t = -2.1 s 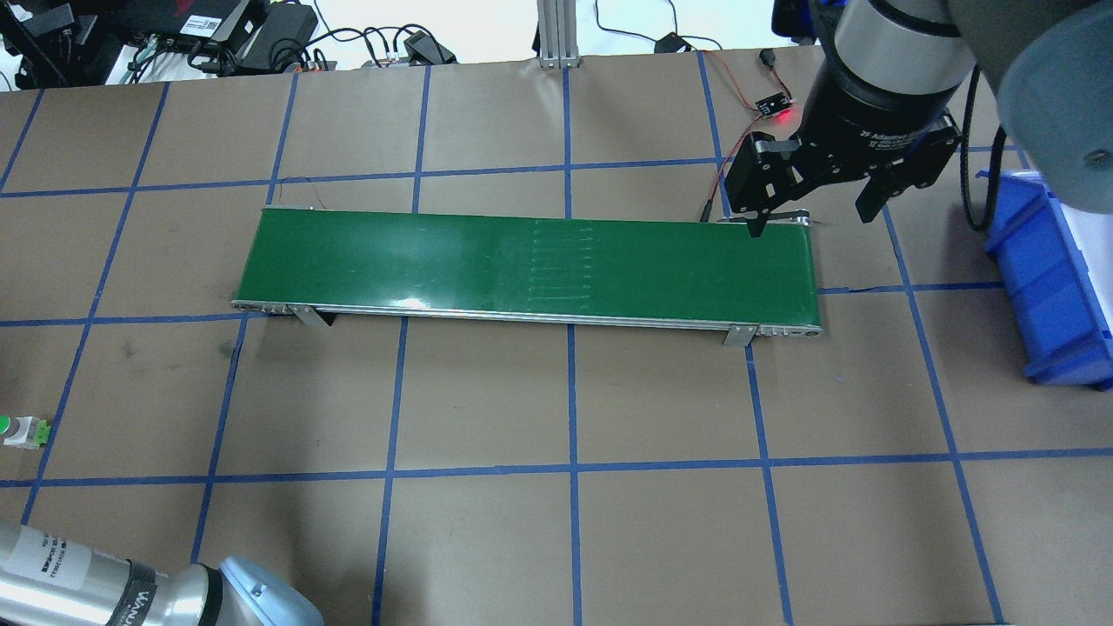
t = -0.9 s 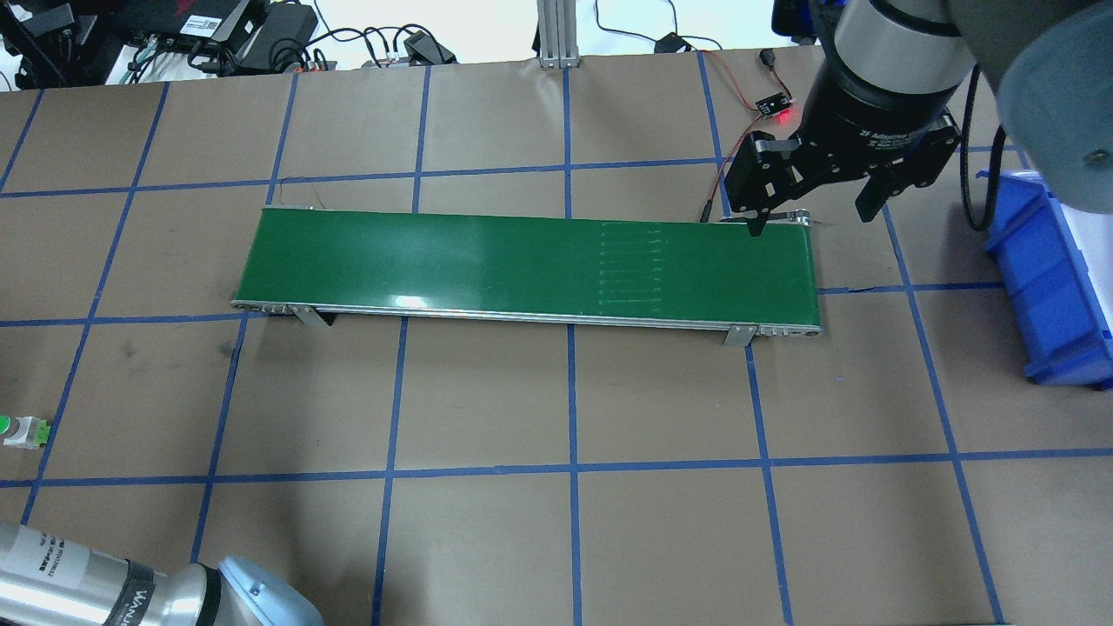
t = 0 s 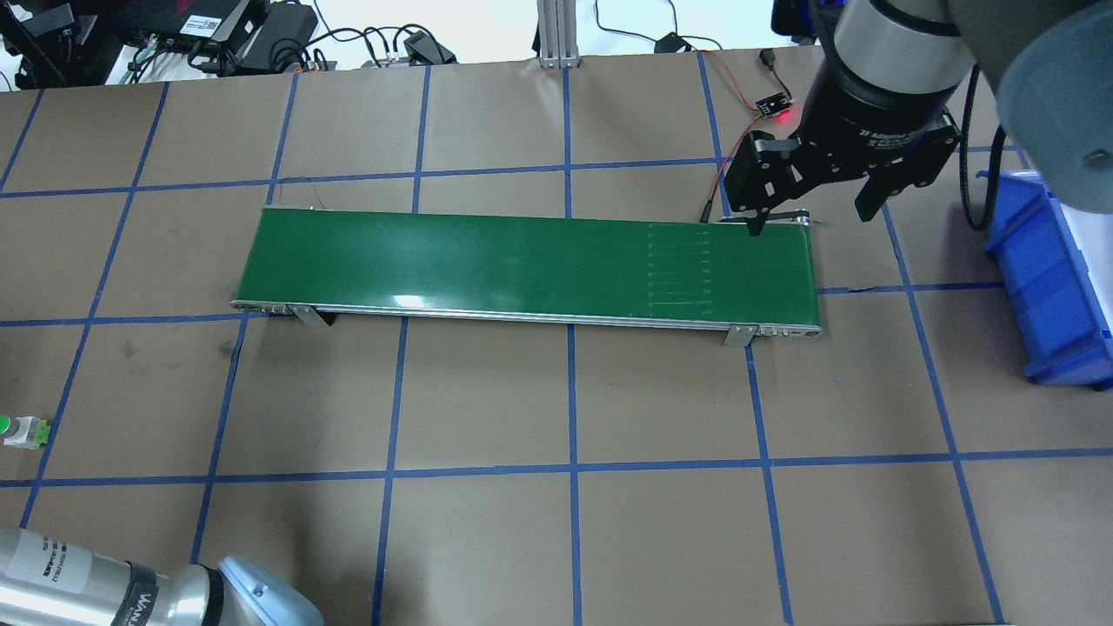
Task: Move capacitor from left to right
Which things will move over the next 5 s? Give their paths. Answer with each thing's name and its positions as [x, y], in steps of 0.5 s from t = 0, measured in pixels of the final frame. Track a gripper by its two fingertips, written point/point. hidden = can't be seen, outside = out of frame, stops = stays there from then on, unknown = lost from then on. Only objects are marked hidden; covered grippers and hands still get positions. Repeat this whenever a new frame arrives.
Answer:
dark cylindrical capacitor: hidden hidden hidden [193, 210] [223, 218] [249, 237] [263, 248] [268, 250] [280, 251] [310, 253] [336, 254]
robot's left gripper: outside outside outside [128, 202]/[153, 202] [223, 215]/[246, 215] [246, 237]/[268, 237] [257, 248]/[279, 248] [260, 251]/[281, 251] [265, 250]/[287, 249] [268, 235]/[317, 231] [267, 231]/[341, 221]

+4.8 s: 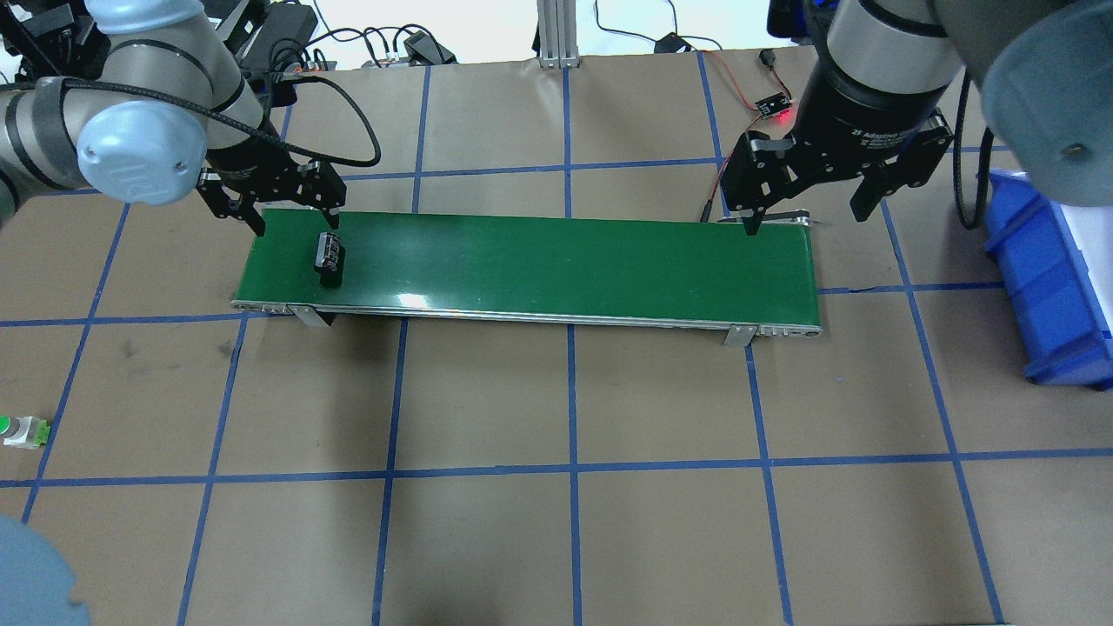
dark cylindrical capacitor: [327, 254] [350, 255] [376, 256] [403, 257] [430, 257] [459, 257] [486, 259] [514, 261] [543, 262] [571, 263] [599, 263]
robot's left gripper: [266, 233]/[333, 226] [263, 212]/[348, 203] [260, 193]/[353, 184] [259, 169]/[352, 161] stops
robot's right gripper: [753, 225]/[852, 213] [720, 226]/[804, 216] [695, 236]/[765, 233] [709, 244]/[771, 244] [712, 244]/[773, 244] [710, 242]/[771, 243] [708, 246]/[768, 247] stops

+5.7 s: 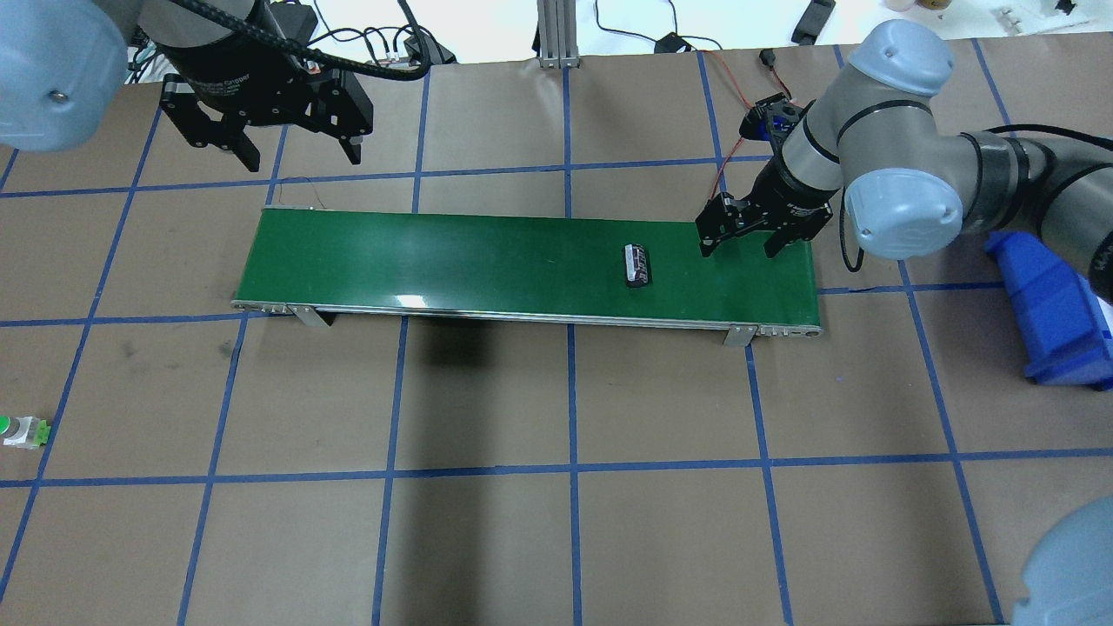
dark cylindrical capacitor: [637, 264] [662, 266] [692, 267] [722, 268] [743, 270] [785, 241] [890, 195] [1080, 166] [1092, 223] [1080, 241] [1078, 242]
robot's right gripper: [705, 252]/[764, 254] [705, 252]/[764, 254] [703, 257]/[762, 259] [697, 260]/[754, 263] [714, 267]/[756, 267] [738, 265]/[759, 264] [866, 181]/[890, 178] [1078, 171]/[1101, 161] [1086, 225]/[1104, 215] [1072, 242]/[1108, 219] [1098, 194]/outside

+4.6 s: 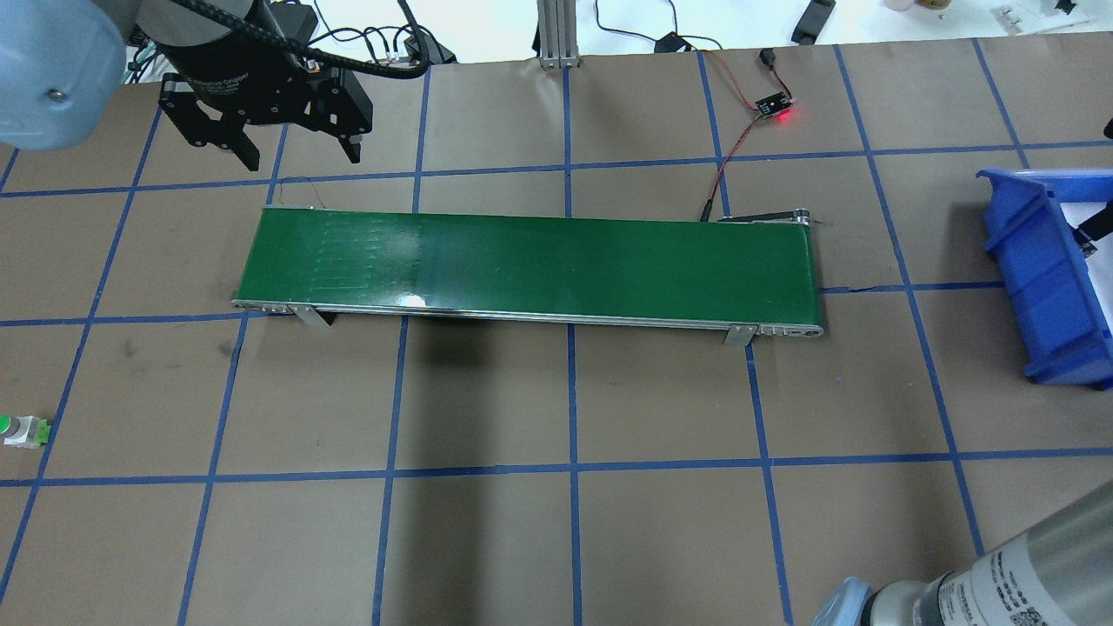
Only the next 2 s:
robot's right gripper: [1075, 239]/outside [1096, 189]/outside [975, 168]/[1045, 133] [807, 183]/[891, 153] [739, 207]/[827, 179]

